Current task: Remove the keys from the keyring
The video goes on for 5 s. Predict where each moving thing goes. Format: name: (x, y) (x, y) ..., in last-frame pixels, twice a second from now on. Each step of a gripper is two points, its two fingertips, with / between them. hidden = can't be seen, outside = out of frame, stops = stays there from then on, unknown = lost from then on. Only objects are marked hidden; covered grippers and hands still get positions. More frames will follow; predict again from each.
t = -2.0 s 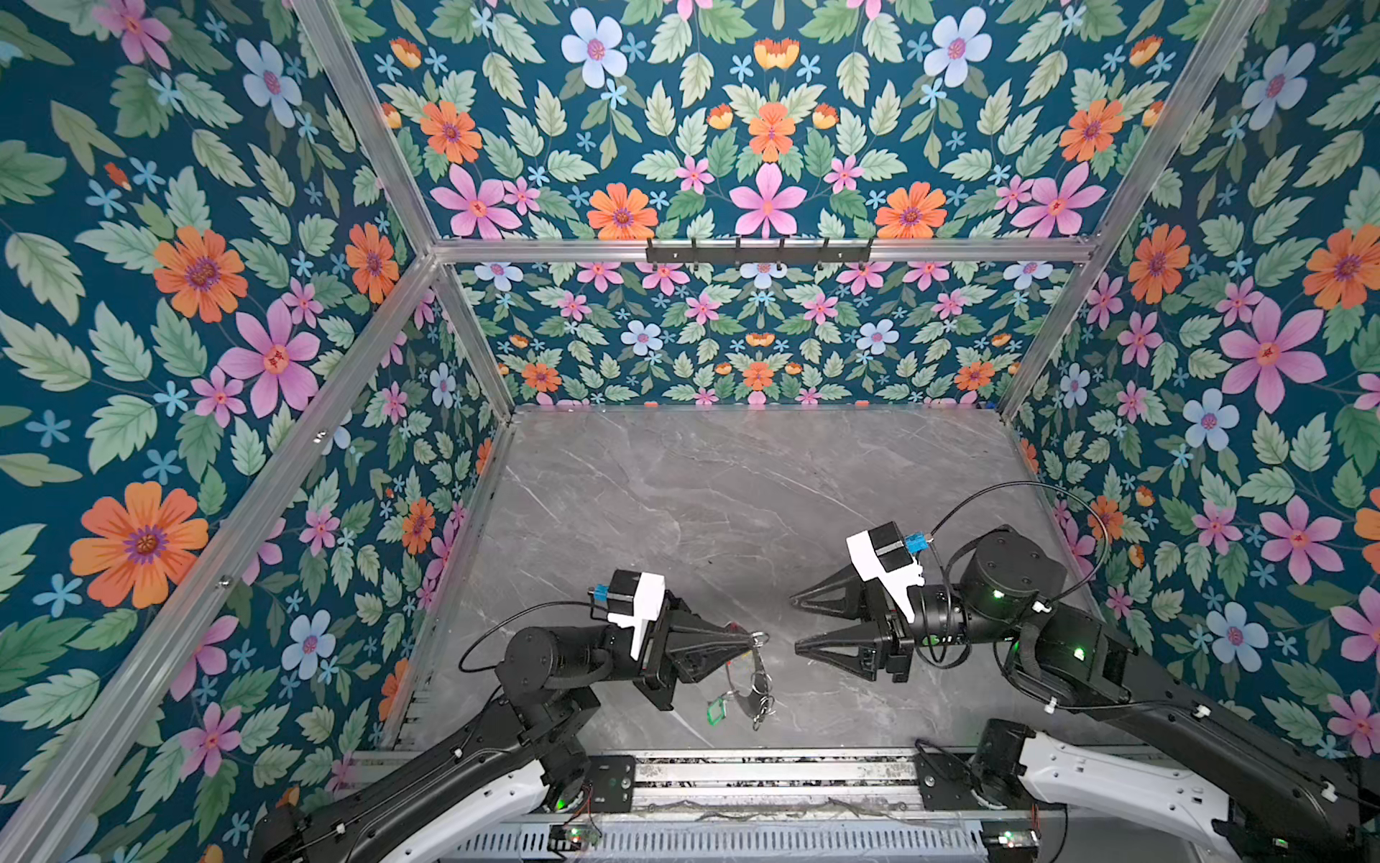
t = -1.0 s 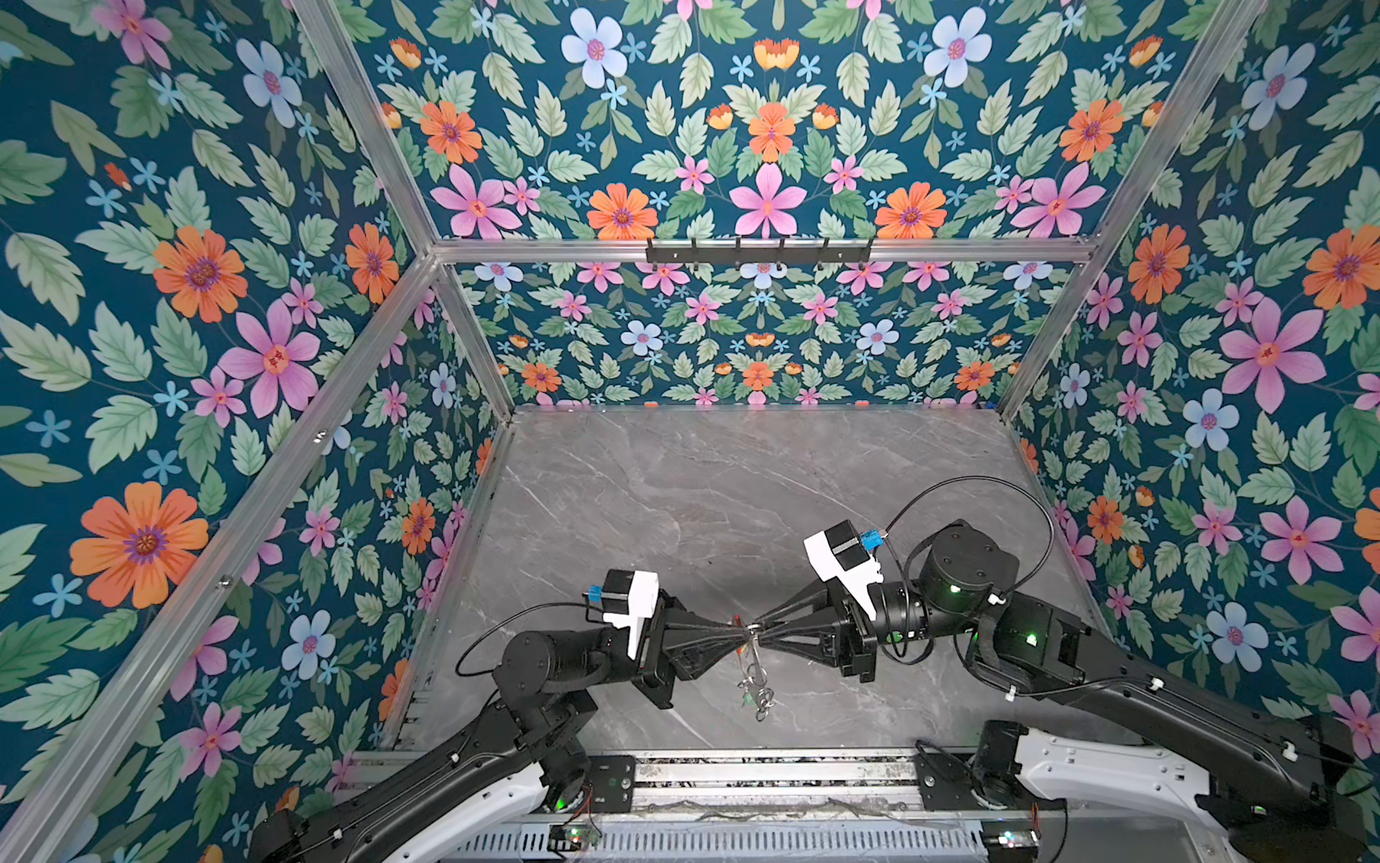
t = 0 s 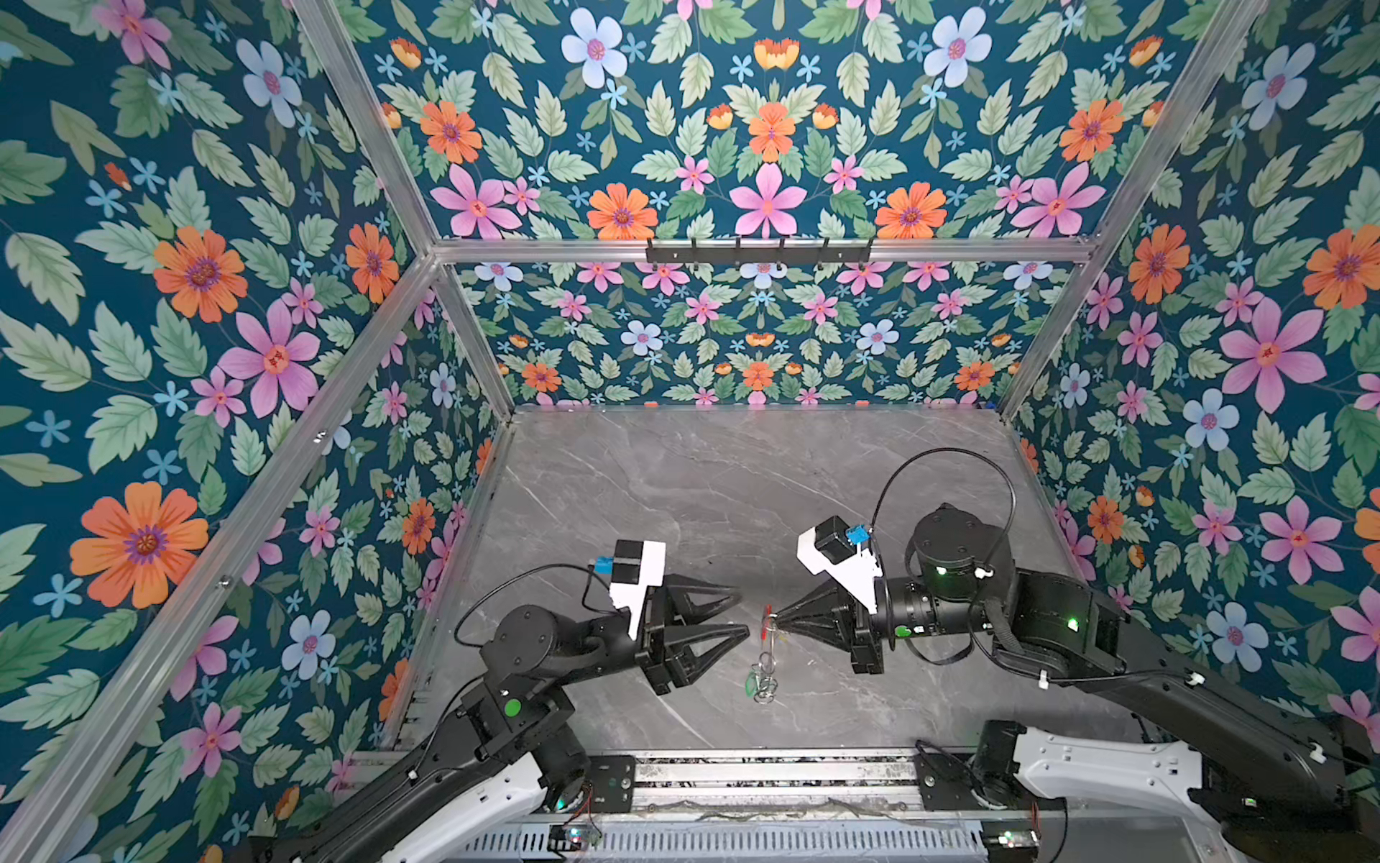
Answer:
large metal keyring with red grip: (765, 654) (783, 654) (785, 654) (782, 655) (775, 660) (768, 658) (767, 655) (755, 655) (754, 648) (714, 634) (707, 626)
key with yellow tag: (765, 649) (783, 645) (785, 645) (783, 645) (776, 650) (766, 654) (764, 654) (760, 667) (774, 783) stops
key with green tag: (753, 684) (778, 671) (785, 673) (780, 675) (762, 686) (744, 683) (762, 676) (732, 686) (742, 687) (709, 673) (714, 656)
robot's left gripper: (746, 595)/(750, 629) (768, 613)/(776, 636) (780, 628)/(782, 638) (782, 635)/(782, 637) (778, 635)/(778, 636) (761, 632)/(761, 633) (759, 631)/(759, 632) (758, 629)/(758, 630) (753, 626)/(753, 627) (712, 609)/(712, 610) (696, 603)/(696, 604)
robot's right gripper: (778, 622)/(778, 621) (789, 630)/(789, 629) (789, 633)/(789, 632) (787, 633)/(787, 632) (783, 637)/(786, 620) (792, 647)/(798, 609) (794, 631)/(800, 591) (764, 660)/(766, 610) (768, 653)/(773, 604) (783, 697)/(797, 666) (769, 767)/(780, 744)

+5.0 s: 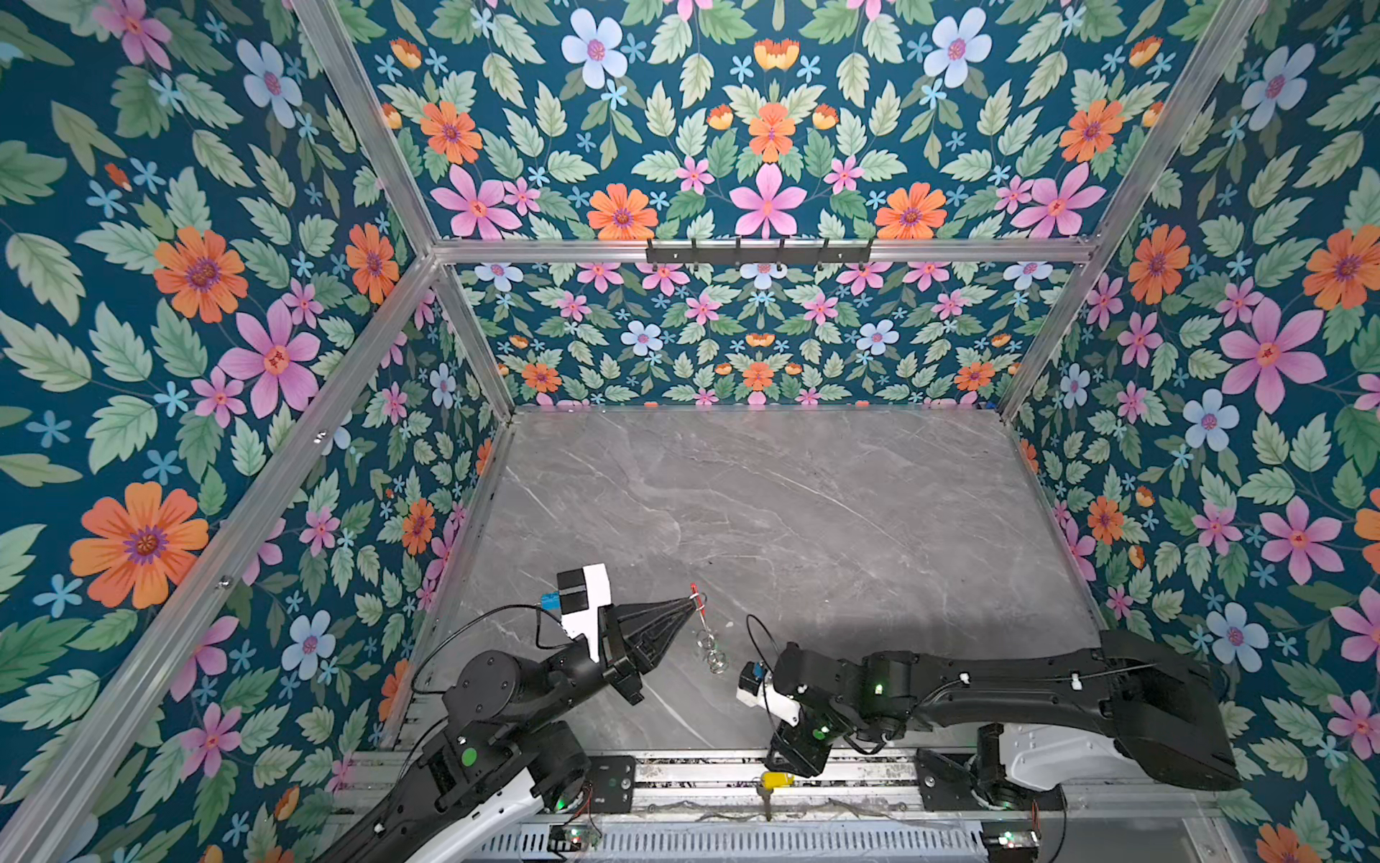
large metal keyring with red grip: (707, 626) (694, 628) (693, 632) (696, 641) (698, 631) (724, 619) (731, 617) (719, 618) (724, 611) (729, 605) (732, 602)
key with yellow tag: (774, 783) hidden hidden hidden hidden hidden hidden hidden (841, 662) stops
key with green tag: (714, 656) (696, 667) (693, 669) (689, 678) (700, 669) (756, 649) (748, 641) (717, 649) (713, 649) (727, 641) (726, 638)
robot's left gripper: (696, 603)/(696, 604) (689, 605)/(689, 605) (690, 605)/(690, 605) (691, 605)/(692, 606) (690, 603)/(691, 604) (691, 603)/(692, 604) (706, 609)/(706, 609) (718, 591)/(719, 592) (722, 587)/(722, 588) (733, 580)/(733, 580) (735, 578)/(735, 579)
robot's right gripper: (769, 767)/(780, 744) (754, 784)/(761, 761) (754, 782)/(759, 764) (761, 778)/(762, 775) (760, 765)/(760, 764) (800, 658)/(801, 657) (806, 628)/(824, 616) (782, 639)/(800, 622) (790, 626)/(810, 590) (732, 630)/(755, 578) (726, 616)/(749, 578)

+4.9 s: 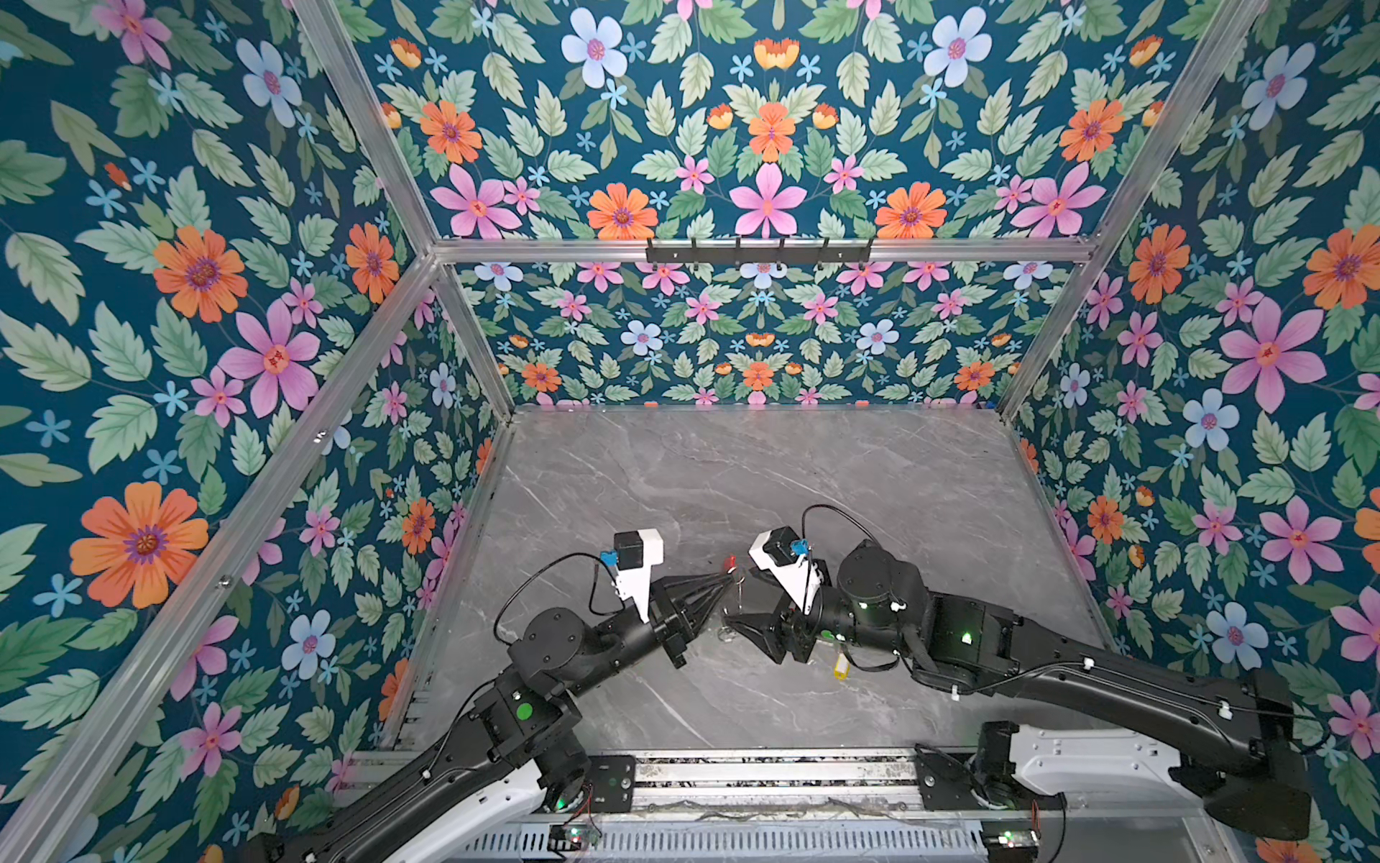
large metal keyring with red grip: (731, 600) (734, 609) (753, 613) (786, 610) (767, 594) (749, 579) (732, 558) (724, 549) (722, 546) (722, 550) (721, 559)
key with green tag: (727, 634) (721, 655) (763, 650) (803, 665) (787, 647) (771, 628) (748, 627) (745, 615) (739, 612) (725, 616) (740, 599)
robot's left gripper: (733, 578)/(734, 578) (736, 583)/(736, 583) (728, 577)/(738, 595) (728, 605)/(740, 641) (755, 621)/(758, 638) (749, 599)/(750, 601) (717, 551)/(719, 552) stops
robot's right gripper: (728, 618)/(753, 575) (736, 598)/(743, 588) (754, 588)/(756, 584) (775, 612)/(776, 608) (761, 622)/(761, 619) (776, 592)/(786, 570) (768, 607)/(783, 586) (743, 616)/(758, 598) (738, 610)/(747, 598) (740, 601)/(742, 599) (749, 600)/(749, 599)

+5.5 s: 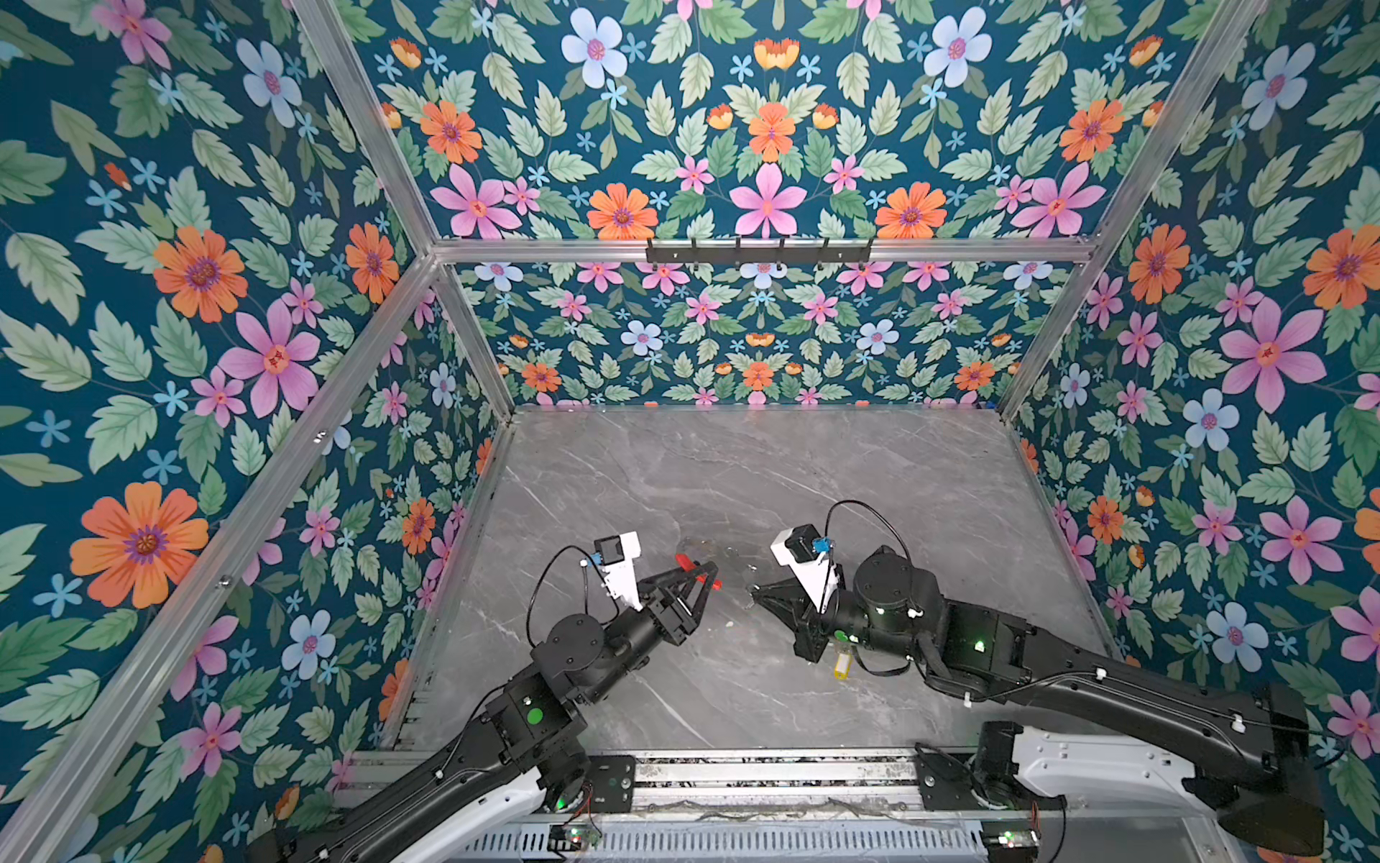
large metal keyring with red grip: (720, 567) (753, 598) (753, 632) (757, 655) (762, 677) (763, 668) (750, 611) (733, 613) (754, 644) (774, 675) (796, 656)
key with green tag: (755, 583) (768, 589) (770, 617) (766, 636) (762, 654) (754, 637) (744, 621) (733, 611) (749, 627) (765, 643) (778, 643)
robot's left gripper: (701, 566)/(716, 568) (727, 616)/(742, 624) (728, 616)/(735, 631) (758, 625)/(761, 637) (765, 634)/(766, 637) (754, 616)/(754, 616) (737, 587)/(737, 587) (727, 584)/(727, 585) (724, 579)/(726, 601) (760, 599)/(765, 621) (771, 617)/(773, 626)
robot's right gripper: (755, 595)/(755, 594) (771, 579)/(771, 578) (774, 621)/(774, 620) (771, 641)/(771, 640) (768, 641)/(768, 640) (774, 627)/(777, 602) (748, 591)/(751, 575) (740, 589)/(740, 588) (763, 597)/(763, 596) (778, 622)/(778, 621) (780, 625)/(780, 624)

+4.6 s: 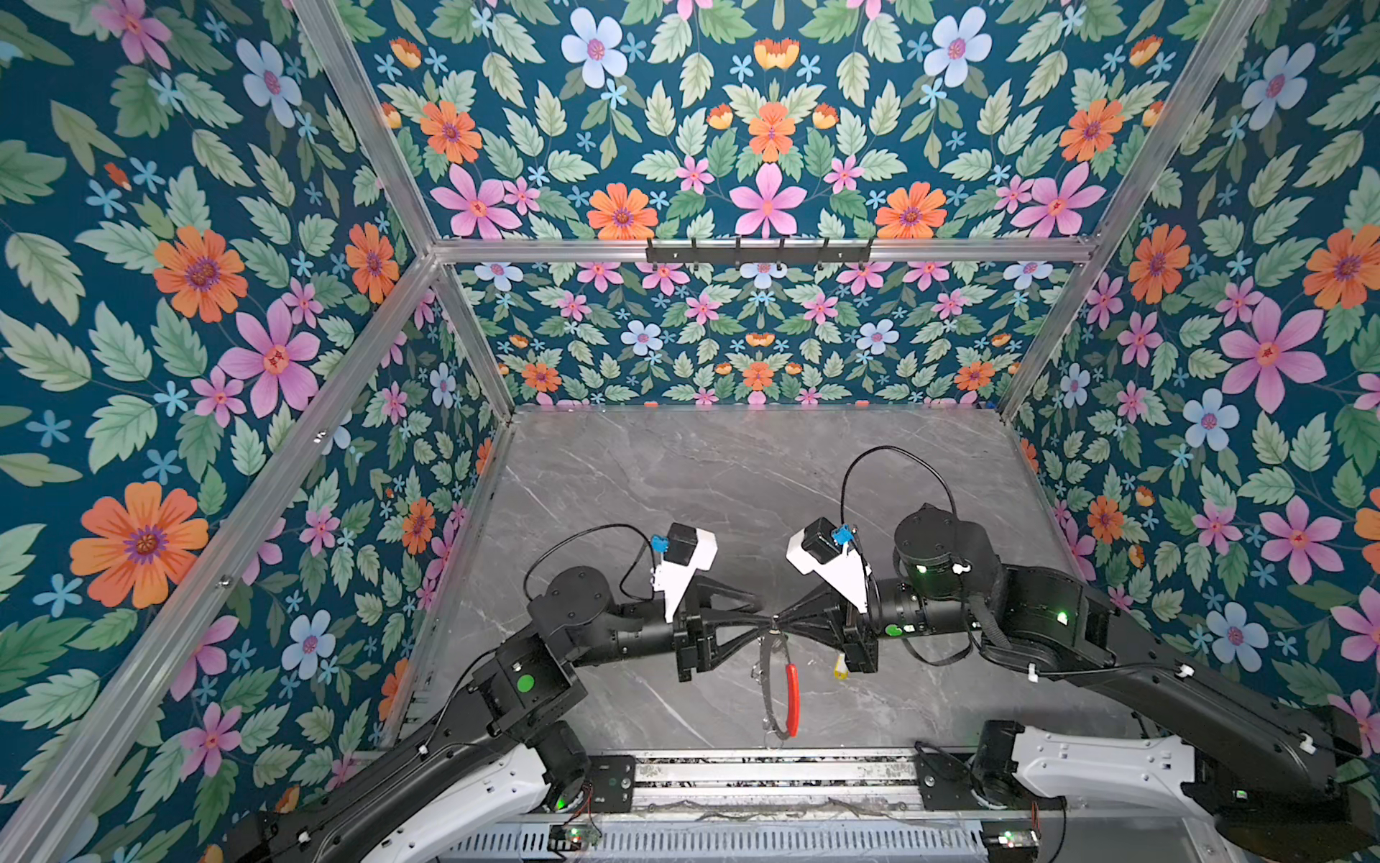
large metal keyring with red grip: (781, 682) (796, 654) (794, 641) (768, 602) (769, 601) (763, 599) (757, 596) (748, 598) (746, 624) (727, 643) (736, 641)
key with green tag: (774, 643) (778, 642) (773, 631) (758, 598) (761, 598) hidden hidden hidden (748, 619) (742, 632) (745, 637)
robot's left gripper: (765, 604)/(771, 623) (772, 619)/(774, 627) (772, 616)/(772, 617) (753, 581)/(754, 582) (752, 578)/(753, 578) (744, 570)/(744, 570) (737, 565)/(737, 565) (735, 566)/(735, 566) (737, 599)/(737, 599) (738, 618)/(738, 619) (738, 622)/(738, 622)
robot's right gripper: (778, 624)/(779, 621) (780, 626)/(780, 623) (777, 618)/(780, 608) (766, 633)/(782, 597) (757, 610)/(769, 589) (758, 597)/(759, 594) (752, 597)/(753, 594) (735, 622)/(746, 600) (768, 619)/(780, 586) (755, 627)/(759, 593) (745, 622)/(746, 612)

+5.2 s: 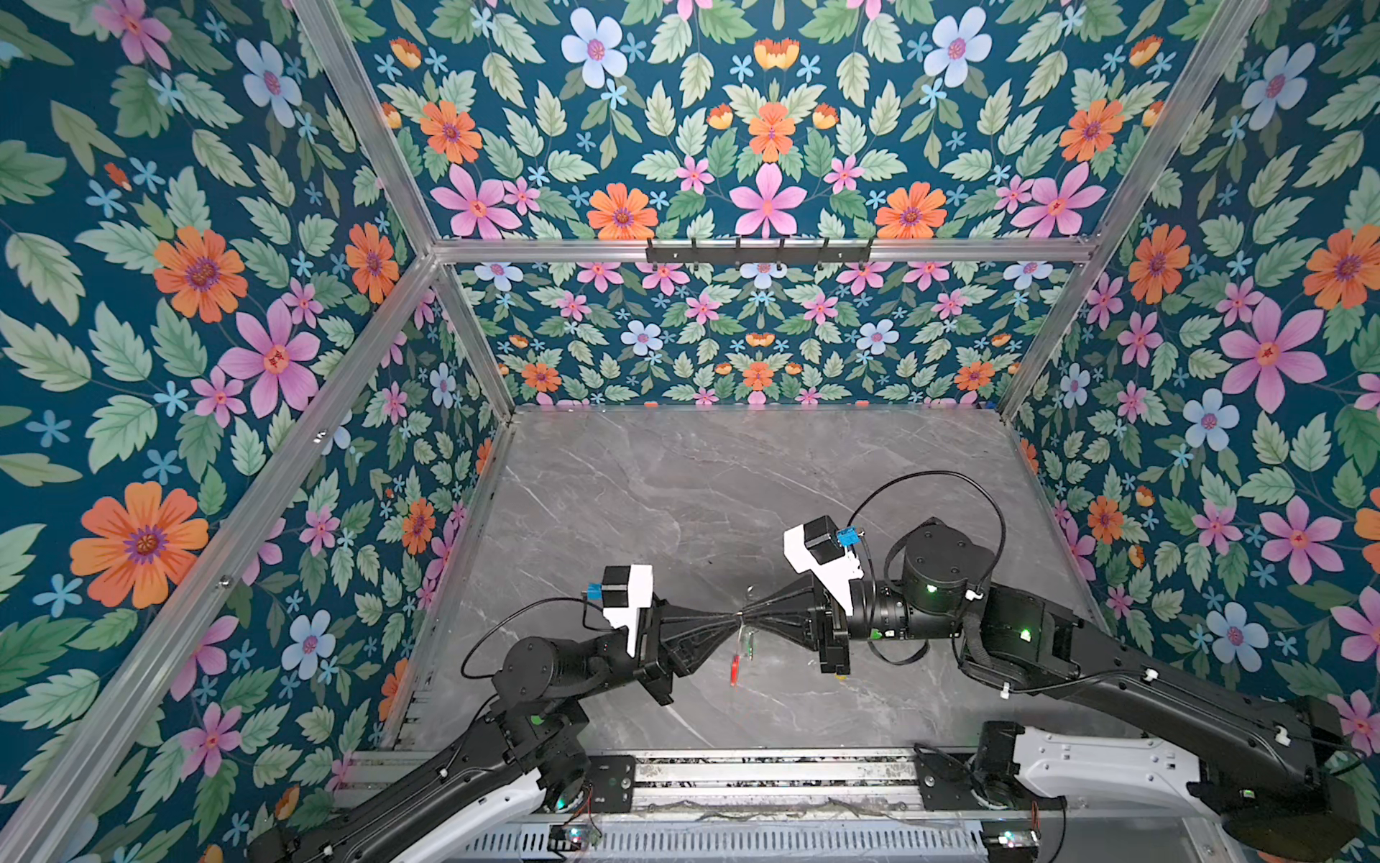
large metal keyring with red grip: (740, 641) (748, 645) (757, 649) (765, 654) (768, 654) (751, 647) (747, 643) stops
key with green tag: (746, 639) (755, 640) (763, 641) (772, 643) (776, 645) (756, 632) (748, 628) (742, 626) (741, 628) (746, 637) (748, 641)
robot's left gripper: (740, 620)/(740, 620) (738, 607)/(740, 626) (760, 605)/(764, 624) (768, 618)/(769, 629) (763, 622)/(763, 623) (745, 604)/(745, 604) stops
robot's right gripper: (743, 617)/(744, 615) (758, 608)/(758, 607) (774, 618)/(774, 617) (773, 619)/(773, 618) (774, 621)/(779, 593) (759, 623)/(760, 607) (755, 631)/(756, 607) (766, 615)/(771, 578) (756, 611)/(759, 576) (745, 618)/(745, 589) (743, 607)/(743, 598)

